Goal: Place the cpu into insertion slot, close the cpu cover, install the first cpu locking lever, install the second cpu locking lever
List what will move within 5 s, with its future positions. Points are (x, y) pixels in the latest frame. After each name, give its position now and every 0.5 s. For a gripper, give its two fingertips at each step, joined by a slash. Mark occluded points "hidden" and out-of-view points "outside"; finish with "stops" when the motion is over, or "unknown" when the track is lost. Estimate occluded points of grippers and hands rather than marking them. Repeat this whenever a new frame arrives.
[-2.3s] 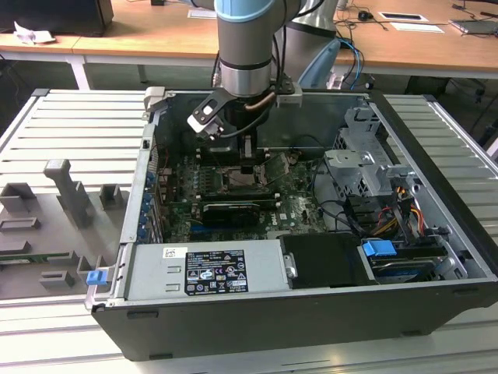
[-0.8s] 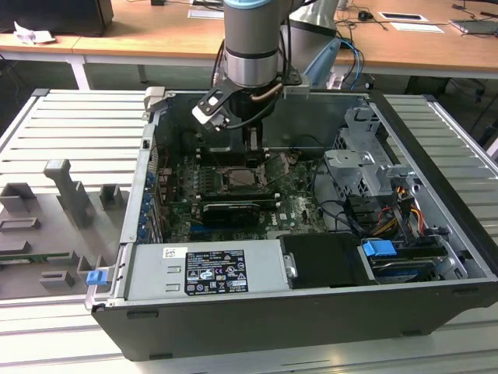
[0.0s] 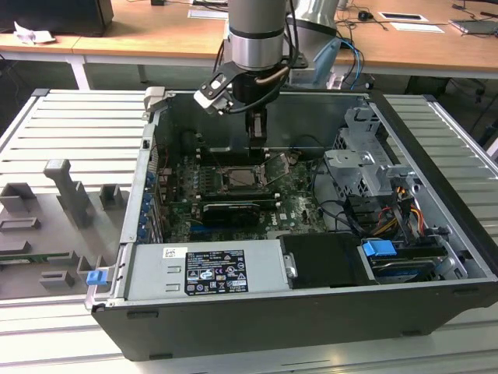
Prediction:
gripper: (255, 158)/(255, 158) (259, 158)/(259, 158) (261, 158)/(261, 158) (263, 158)/(262, 158) (264, 158)/(264, 158) (265, 158)/(265, 158) (267, 158)/(267, 158) (269, 158)/(269, 158) (275, 159)/(275, 159) (282, 160)/(282, 160) (286, 160)/(286, 160)

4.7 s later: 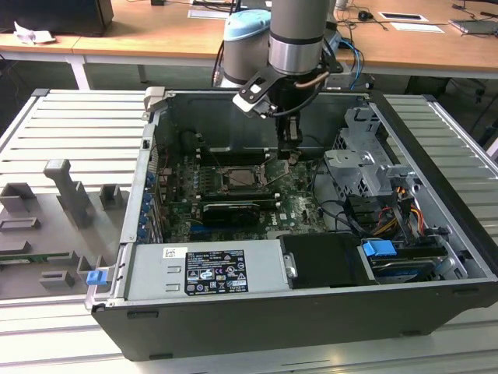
gripper: (283, 160)/(283, 160) (289, 160)/(289, 160) (294, 160)/(293, 160) (298, 161)/(297, 161) (296, 164)/(296, 164) (291, 164)/(291, 164) (290, 164)/(289, 164) stops

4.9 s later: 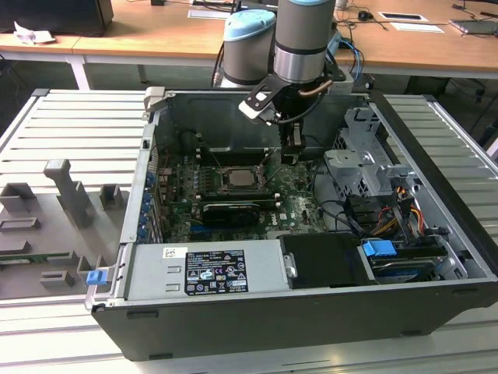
gripper: (286, 164)/(286, 164) (285, 164)/(285, 164) (285, 164)/(285, 164) (284, 164)/(284, 164) (284, 164)/(283, 164) (283, 164)/(283, 164) (282, 164)/(282, 164) (282, 164)/(282, 164) (280, 164)/(280, 164) (278, 164)/(278, 164) (275, 165)/(275, 164)

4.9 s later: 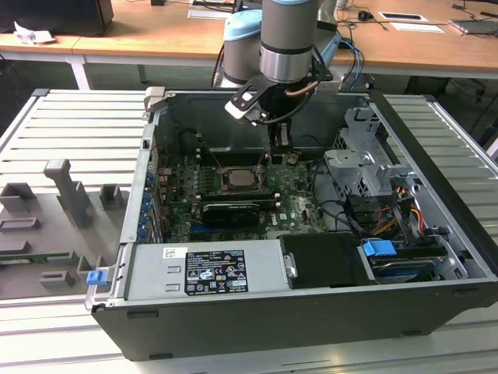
metal CPU socket cover: (264, 164) (262, 164) (261, 163) (253, 169) (242, 178) stops
gripper: (276, 165)/(276, 164) (273, 165)/(273, 164) (271, 165)/(271, 165) (267, 165)/(267, 165) (263, 168)/(262, 167) (255, 171)/(255, 171) (249, 173)/(249, 173) (238, 177)/(238, 177) stops

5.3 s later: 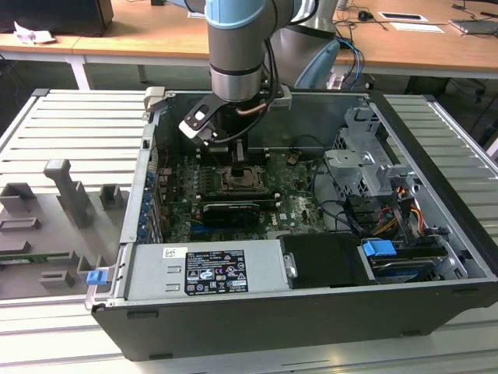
gripper: (238, 177)/(238, 177) (240, 177)/(240, 177) (242, 177)/(242, 177) (243, 176)/(243, 176) (243, 174)/(243, 174) (243, 172)/(243, 172) (243, 170)/(243, 170) (244, 167)/(244, 166) (244, 160)/(244, 160) stops

